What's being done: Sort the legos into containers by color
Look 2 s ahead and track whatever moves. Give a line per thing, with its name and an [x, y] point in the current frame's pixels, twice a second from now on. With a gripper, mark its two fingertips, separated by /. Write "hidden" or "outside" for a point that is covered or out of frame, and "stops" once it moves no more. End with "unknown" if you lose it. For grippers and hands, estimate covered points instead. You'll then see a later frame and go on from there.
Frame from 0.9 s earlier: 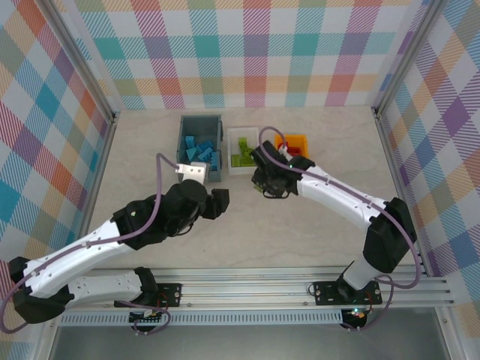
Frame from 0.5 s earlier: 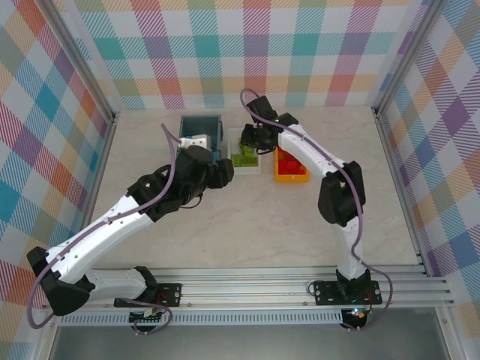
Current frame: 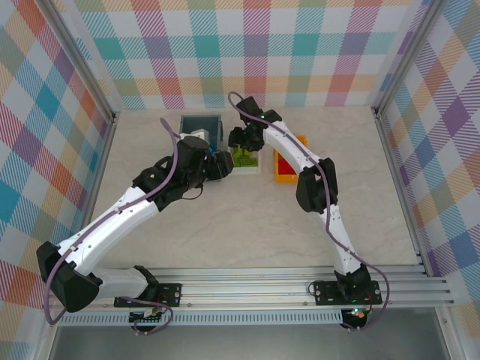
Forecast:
robot's left gripper: [210, 163]/[227, 159] [182, 162]/[208, 152] [135, 187]/[165, 178] [133, 197]/[158, 187] [146, 188]/[171, 183]
robot's right gripper: [234, 144]/[247, 146] [255, 132]/[283, 136] [330, 178]/[359, 185] [321, 182]/[347, 185] [321, 174]/[346, 176]

